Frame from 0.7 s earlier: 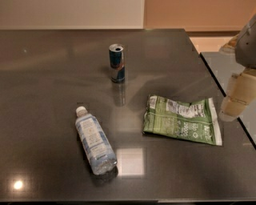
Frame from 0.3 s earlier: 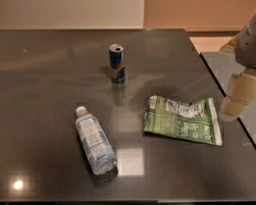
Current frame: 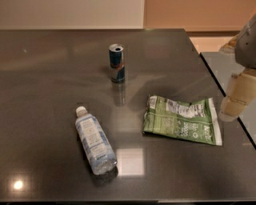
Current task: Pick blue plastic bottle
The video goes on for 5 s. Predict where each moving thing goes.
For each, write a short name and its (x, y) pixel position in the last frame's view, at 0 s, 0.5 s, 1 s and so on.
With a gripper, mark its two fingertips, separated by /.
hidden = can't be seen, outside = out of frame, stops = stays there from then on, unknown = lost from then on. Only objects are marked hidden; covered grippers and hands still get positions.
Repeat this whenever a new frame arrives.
robot gripper: (226, 119)/(220, 51) (183, 118)/(190, 53) (146, 122)/(163, 61) (115, 130)/(146, 73) (93, 140)/(142, 86) (88, 139)/(140, 88) (83, 138)/(138, 90) (77, 137)/(135, 93) (69, 138)/(130, 101) (63, 142)/(126, 107) (70, 144)/(116, 119)

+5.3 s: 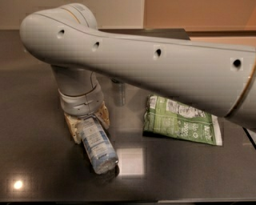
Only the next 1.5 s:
blue plastic bottle: (96, 140) (95, 136) (92, 128) (87, 106)
robot gripper: (79, 143)/(107, 128) (79, 140)/(104, 125) (75, 132)/(100, 117) (68, 110)/(96, 95)

